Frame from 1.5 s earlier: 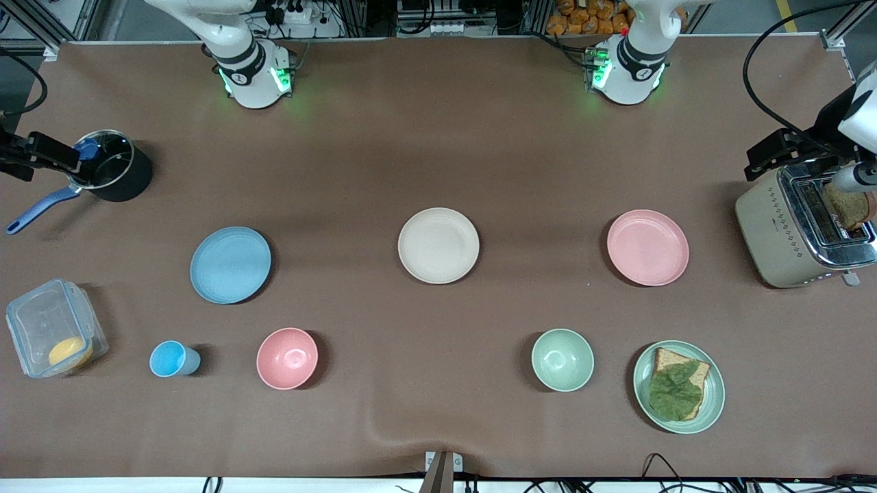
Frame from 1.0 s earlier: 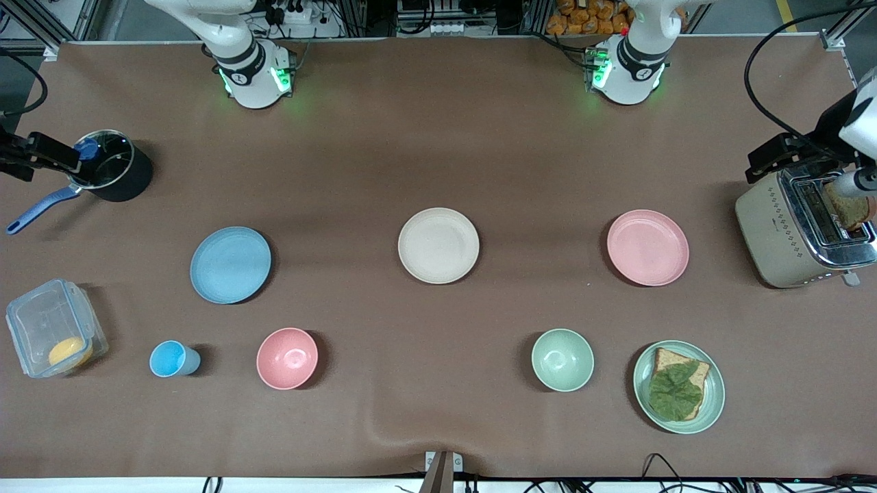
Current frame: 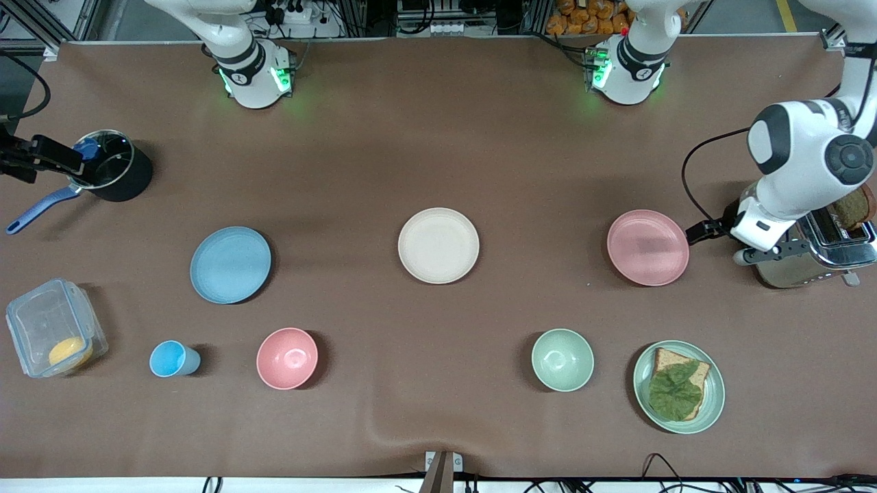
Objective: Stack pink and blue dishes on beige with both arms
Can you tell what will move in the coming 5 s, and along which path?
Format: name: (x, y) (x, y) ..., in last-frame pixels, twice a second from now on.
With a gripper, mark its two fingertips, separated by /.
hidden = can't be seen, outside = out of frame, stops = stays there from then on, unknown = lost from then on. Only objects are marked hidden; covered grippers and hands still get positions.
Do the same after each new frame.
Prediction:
pink plate: (648, 248) (648, 248) (648, 248) (644, 256) (638, 267) (555, 254) (475, 231) (455, 246) (440, 244) stops
robot's left gripper: (691, 242)/(729, 235) (673, 249)/(706, 242) (669, 250)/(692, 245) (675, 249)/(683, 247) (678, 260)/(680, 259) (594, 248)/(596, 248) (511, 219)/(513, 219) (491, 235)/(493, 235) (477, 232)/(479, 232) (477, 233)/(479, 232) (468, 233)/(477, 231)
robot's right gripper: (38, 178)/(89, 178) (47, 172)/(98, 170) (53, 173)/(104, 170) (67, 207)/(116, 205) (59, 214)/(106, 214) (75, 212)/(122, 211) (93, 202)/(140, 200) (90, 199)/(130, 200) (118, 209)/(151, 213) (159, 237)/(191, 239) (174, 254)/(206, 256)

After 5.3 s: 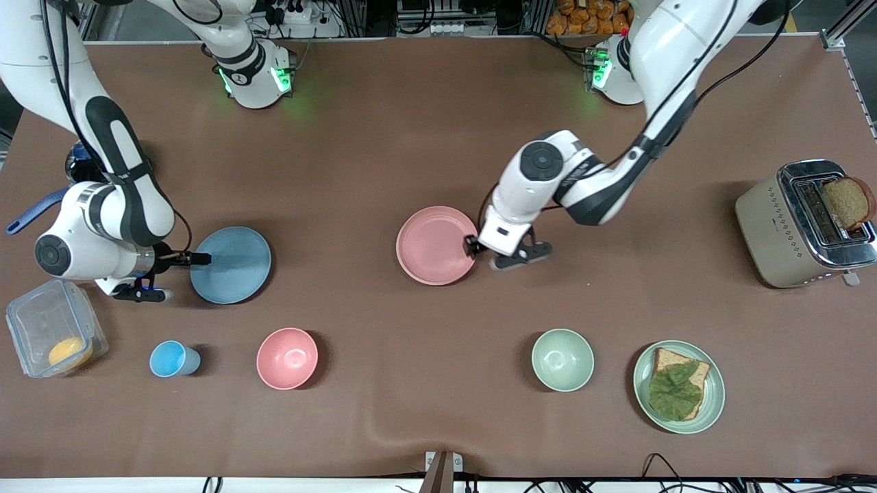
blue plate: (230, 264) (230, 264) (232, 264) (235, 262) (243, 253) (294, 243) (376, 237) (423, 236) (434, 238) stops
robot's left gripper: (474, 257)/(497, 250) (604, 299)/(644, 284) (659, 287)/(704, 267) (752, 268)/(802, 253) (770, 236)/(825, 221) (765, 228)/(821, 215) (785, 224)/(841, 213) (788, 210)/(843, 199) (782, 205)/(837, 193) (779, 190)/(836, 180) (755, 181)/(811, 175)
robot's right gripper: (176, 257)/(208, 259) (188, 259)/(213, 261) (199, 259)/(204, 259) (202, 256)/(204, 256) (202, 244)/(204, 244) (251, 234)/(253, 234) (342, 225)/(344, 225) (391, 222)/(393, 222) (405, 224)/(407, 225) (395, 225)/(411, 230) (305, 233)/(338, 238)

